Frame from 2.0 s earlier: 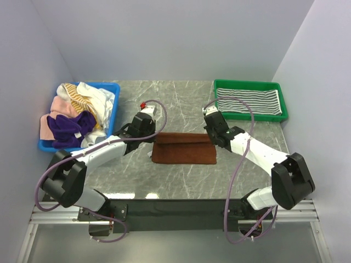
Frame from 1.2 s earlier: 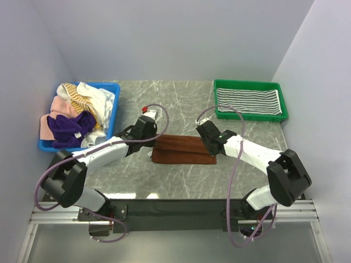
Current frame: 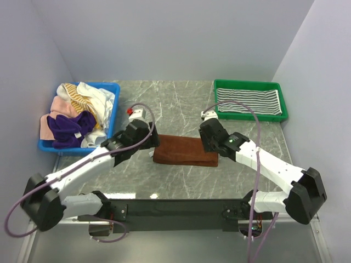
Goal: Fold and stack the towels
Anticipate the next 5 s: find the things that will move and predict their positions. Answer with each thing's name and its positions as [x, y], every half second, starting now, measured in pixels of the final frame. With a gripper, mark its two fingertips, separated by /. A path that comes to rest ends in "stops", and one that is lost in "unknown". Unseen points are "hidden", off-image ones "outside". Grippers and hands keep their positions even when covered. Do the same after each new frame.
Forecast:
brown towel: [185, 151] [184, 152] [183, 153] [182, 153] [181, 152] [173, 144] stops
robot's left gripper: [146, 141]/[159, 139] [161, 148]/[163, 148] [155, 159]/[155, 159] [153, 143]/[165, 141] [155, 143]/[163, 139] [146, 134]/[158, 128] [139, 143]/[151, 138] [141, 145]/[150, 140] [140, 146]/[149, 140] [134, 141]/[150, 135] [180, 140]/[195, 143]
robot's right gripper: [206, 145]/[212, 143] [208, 157]/[213, 157] [211, 159]/[215, 160] [210, 140]/[213, 141] [209, 142]/[211, 143] [205, 126]/[206, 127] [173, 140]/[174, 140] [176, 155]/[177, 156] [191, 152]/[192, 153] [200, 145]/[205, 147] [221, 140]/[236, 148]

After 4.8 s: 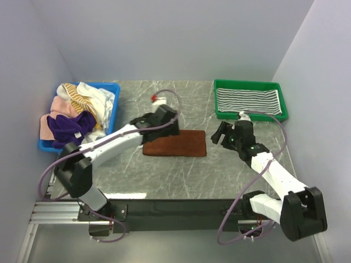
brown towel: [175, 143] [175, 143] [175, 143] [175, 143] [174, 143] [175, 143] [177, 144] [182, 137] [198, 109] [217, 98] [229, 97]
robot's left gripper: [158, 131]/[176, 130] [195, 148]/[206, 152] [198, 150]/[207, 156] [201, 152]/[201, 152] [197, 151]/[197, 151] [199, 149]/[199, 149] [196, 148]/[205, 151] [178, 141]/[196, 144] [124, 122]/[141, 117] [119, 127]/[135, 123] [119, 128]/[136, 124]
robot's right gripper: [212, 137]/[225, 142] [228, 145]/[242, 154] [229, 147]/[241, 156] [220, 146]/[231, 155] [204, 139]/[210, 150] [189, 137]/[193, 146] [191, 145]/[191, 145] [198, 134]/[198, 134] [209, 100]/[209, 100] [232, 91]/[232, 91] [247, 92]/[247, 92]

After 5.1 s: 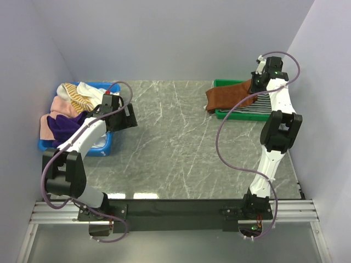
brown towel: [231, 96] [233, 96] [236, 97] [240, 98] [241, 97] [241, 98] [241, 99] [241, 100] [243, 100] stops
robot's right gripper: [248, 92]/[248, 92] [252, 93]/[252, 93] [254, 93]/[254, 93] [254, 92]/[254, 92] [255, 89]/[255, 89] [256, 91]/[256, 91] [257, 92]/[257, 92] [256, 97]/[257, 97] [263, 96]/[271, 98] [272, 96]/[279, 100] [263, 101]/[266, 104]

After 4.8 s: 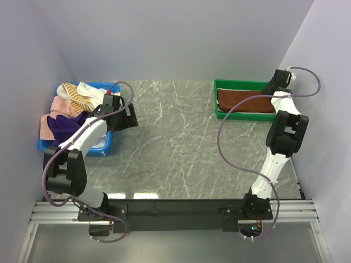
yellow striped towel: [80, 102] [80, 102] [80, 102] [80, 102] [82, 104] [81, 105] [81, 105] [82, 104] [79, 95] [73, 71] [75, 53]
robot's left gripper: [121, 128]/[137, 124] [120, 127]/[136, 123] [96, 114]/[114, 105] [82, 110]/[93, 101] [82, 99]/[82, 99] [76, 91]/[78, 90] [70, 112]/[82, 101] [71, 108]/[80, 98] [63, 80]/[63, 79] [46, 26]/[46, 25] outside
robot's right gripper: [264, 93]/[268, 96] [264, 105]/[267, 109] [238, 80]/[251, 87] [211, 114]/[224, 116] [209, 121]/[222, 122] [208, 121]/[220, 122] [205, 123]/[218, 124] stops

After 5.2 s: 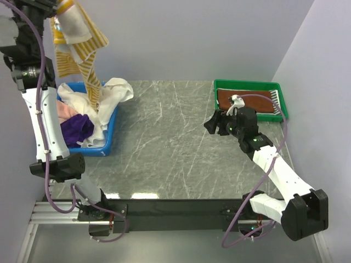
yellow striped towel: [78, 47] [153, 56] [177, 126] [174, 128] [174, 128] [174, 128] [173, 129] [172, 133] [176, 145] [179, 150] [179, 148]
white towel: [105, 104] [105, 104] [100, 103] [99, 103] [97, 104] [91, 110] [92, 109] [93, 106] stops
robot's left gripper: outside [142, 3]/[143, 3] [146, 85]/[165, 83] [115, 87]/[131, 86] [111, 94]/[111, 94] [81, 111]/[85, 109] [68, 110]/[85, 101] [77, 97]/[96, 85] [136, 117]/[153, 112] [151, 144]/[162, 137] [152, 126]/[152, 126]
robot's right gripper: [205, 124]/[216, 124] [212, 120]/[225, 120] [214, 121]/[227, 121] [212, 123]/[224, 122] [212, 123]/[224, 123] [207, 127]/[219, 127] [189, 148]/[198, 145] [192, 147]/[192, 147] [204, 152]/[204, 152] [202, 157]/[202, 157] [206, 156]/[206, 156]

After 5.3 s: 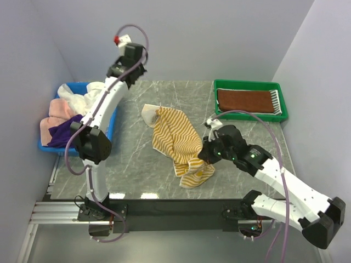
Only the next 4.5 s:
yellow striped towel: [179, 145] [180, 146] [180, 147] [173, 137] [149, 140] [152, 142] [153, 141] [158, 137] [161, 141] [161, 142]
robot's left gripper: [138, 71]/[139, 71] [142, 140]/[157, 135] [157, 138]/[158, 137] [147, 82]/[147, 82] [112, 97]/[129, 95] [130, 110]/[147, 106] [130, 149]/[145, 144] [130, 151]/[145, 146] [131, 150]/[146, 145] [129, 155]/[144, 150]
robot's right gripper: [198, 156]/[198, 156] [195, 160]/[195, 159] [195, 161]/[195, 161] [190, 151]/[190, 151] [161, 177]/[167, 170] [186, 160]/[193, 158] [187, 161]/[187, 161] [212, 144]/[212, 144] [211, 163]/[218, 164] [192, 150]/[196, 150]

